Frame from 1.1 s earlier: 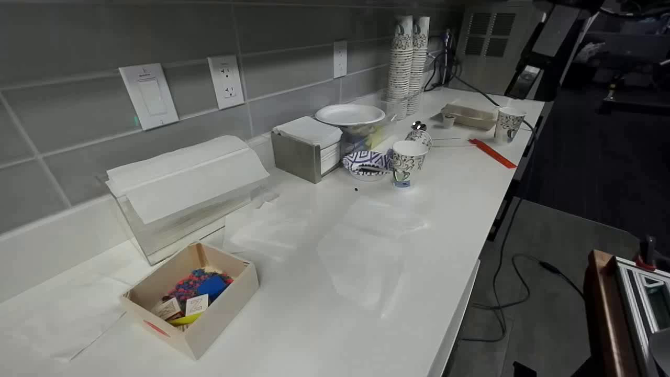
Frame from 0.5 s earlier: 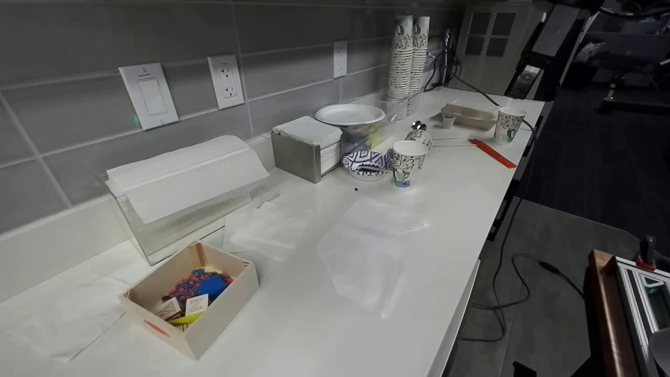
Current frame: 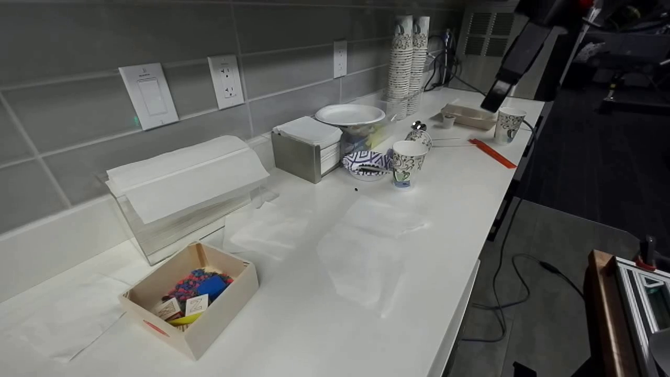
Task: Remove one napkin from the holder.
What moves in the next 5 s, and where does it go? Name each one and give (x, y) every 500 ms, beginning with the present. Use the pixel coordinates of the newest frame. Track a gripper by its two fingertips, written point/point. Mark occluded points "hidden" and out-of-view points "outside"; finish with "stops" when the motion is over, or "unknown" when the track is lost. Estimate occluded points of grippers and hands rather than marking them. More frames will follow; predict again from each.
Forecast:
white paper napkin: (192, 181) (192, 181) (192, 181) (192, 181) (192, 181) (192, 181) (192, 181) (192, 182) (192, 183) (195, 190) (239, 207)
gripper: (489, 107)/(486, 112) (413, 161)/(391, 171) (350, 177)/(313, 172) (309, 180)/(269, 160) (284, 191)/(247, 164) (285, 189)/(248, 161) (278, 195)/(246, 165) (256, 197)/(240, 180) (242, 188)/(241, 187) (255, 181)/(254, 181) (296, 178)/(296, 178)

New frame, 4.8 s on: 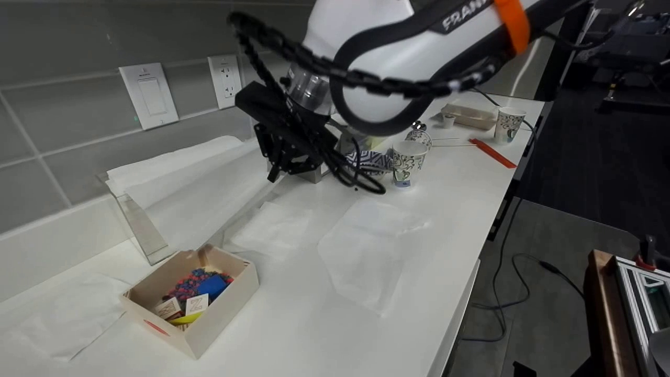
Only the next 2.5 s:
white paper napkin: (200, 197) (297, 221) (347, 228) (394, 233) (415, 244) (417, 246)
gripper: (273, 179)/(273, 179) (336, 168)/(336, 168) (387, 140)/(386, 140) (411, 166)/(410, 166) (409, 174)/(390, 177) (412, 141)/(364, 147)

